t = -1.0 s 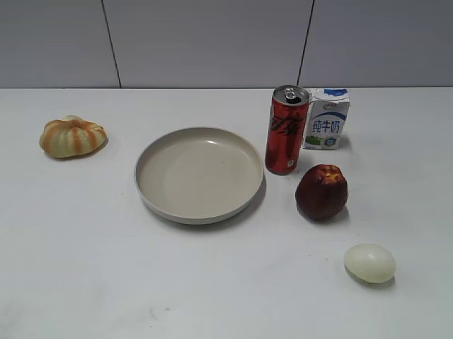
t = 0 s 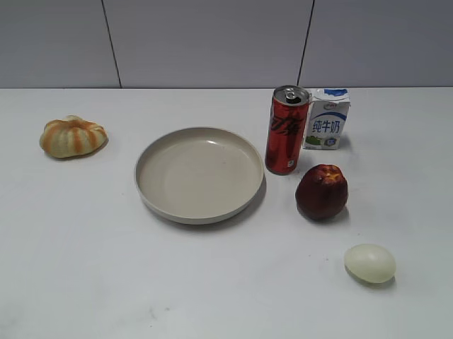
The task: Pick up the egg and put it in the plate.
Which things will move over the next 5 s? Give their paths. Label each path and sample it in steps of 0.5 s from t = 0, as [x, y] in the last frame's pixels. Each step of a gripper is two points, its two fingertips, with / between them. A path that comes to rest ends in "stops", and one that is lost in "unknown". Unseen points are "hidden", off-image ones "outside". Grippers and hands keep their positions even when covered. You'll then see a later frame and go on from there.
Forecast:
pale white egg: [369, 263] [369, 263] [369, 263] [369, 263] [368, 259] [313, 204] [214, 155] [214, 162] [197, 141] [192, 143] [187, 145]
robot's right gripper: outside outside [393, 261]/[414, 228] [370, 281]/[385, 248] [370, 278]/[381, 254] [300, 212]/[311, 188] [203, 161]/[222, 148] [191, 168]/[219, 150] [230, 92]/[260, 78] [367, 11]/[406, 7] outside

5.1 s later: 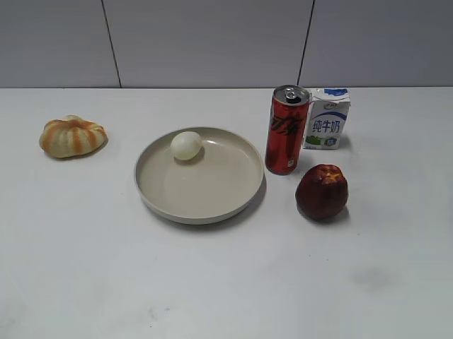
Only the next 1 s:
pale white egg: [186, 145] [192, 148] [195, 150]

